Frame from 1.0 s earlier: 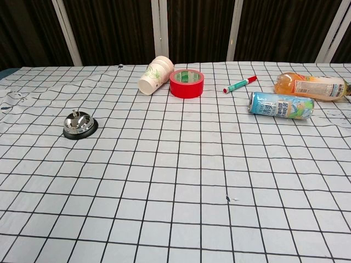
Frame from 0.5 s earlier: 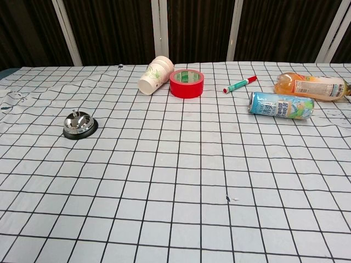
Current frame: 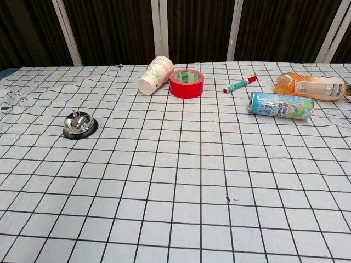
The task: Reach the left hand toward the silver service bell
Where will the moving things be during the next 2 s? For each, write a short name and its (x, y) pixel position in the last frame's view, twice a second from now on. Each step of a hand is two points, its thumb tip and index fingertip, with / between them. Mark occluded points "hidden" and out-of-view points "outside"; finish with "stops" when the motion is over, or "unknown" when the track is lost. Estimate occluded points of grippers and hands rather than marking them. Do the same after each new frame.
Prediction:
left robot hand: outside (43, 101)/(72, 82) (71, 112)/(97, 95) (87, 126)/(110, 108) (80, 98)/(107, 76)

